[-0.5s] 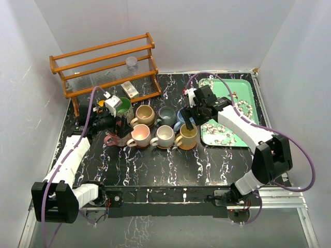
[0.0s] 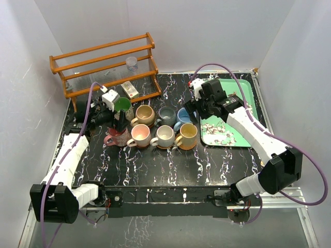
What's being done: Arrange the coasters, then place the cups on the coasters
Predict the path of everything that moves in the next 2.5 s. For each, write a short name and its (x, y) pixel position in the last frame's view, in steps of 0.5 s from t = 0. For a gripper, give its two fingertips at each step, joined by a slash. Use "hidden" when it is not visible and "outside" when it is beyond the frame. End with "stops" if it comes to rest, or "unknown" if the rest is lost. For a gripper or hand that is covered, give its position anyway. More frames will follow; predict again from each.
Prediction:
robot's left gripper: (117, 112)/(130, 121) (91, 95)/(111, 102) (81, 87)/(102, 96) (85, 87)/(106, 90) (85, 90)/(106, 92) (85, 91)/(107, 94)
robot's right gripper: (191, 119)/(208, 109) (207, 104)/(226, 97) (224, 80)/(245, 77) (224, 84)/(245, 81) (222, 91)/(244, 89) (227, 91)/(250, 87)

